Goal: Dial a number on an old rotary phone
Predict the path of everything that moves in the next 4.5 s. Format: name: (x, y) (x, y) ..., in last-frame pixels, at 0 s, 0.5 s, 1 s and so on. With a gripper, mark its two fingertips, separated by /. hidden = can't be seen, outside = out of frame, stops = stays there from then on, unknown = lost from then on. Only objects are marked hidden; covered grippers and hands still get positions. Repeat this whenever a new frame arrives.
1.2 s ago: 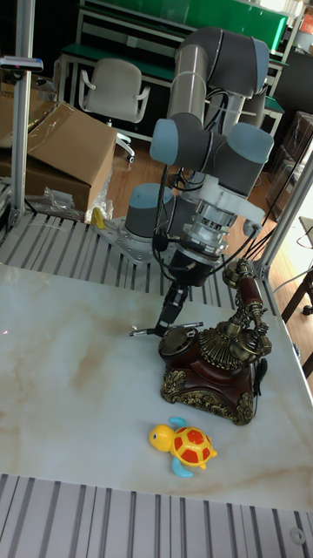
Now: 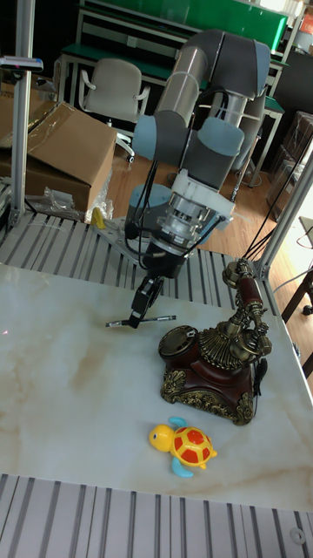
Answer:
black and clear pen: (141, 321) (129, 330) (117, 338) (106, 349) (98, 370) stops
black robot gripper: (133, 327)/(134, 324) (120, 336)/(122, 332) (108, 344)/(110, 341) (98, 350)/(101, 346) (96, 346)/(101, 339) (104, 328)/(106, 325) (105, 315)/(108, 313) (106, 303)/(110, 302) (100, 307)/(104, 307) (93, 312)/(98, 313)

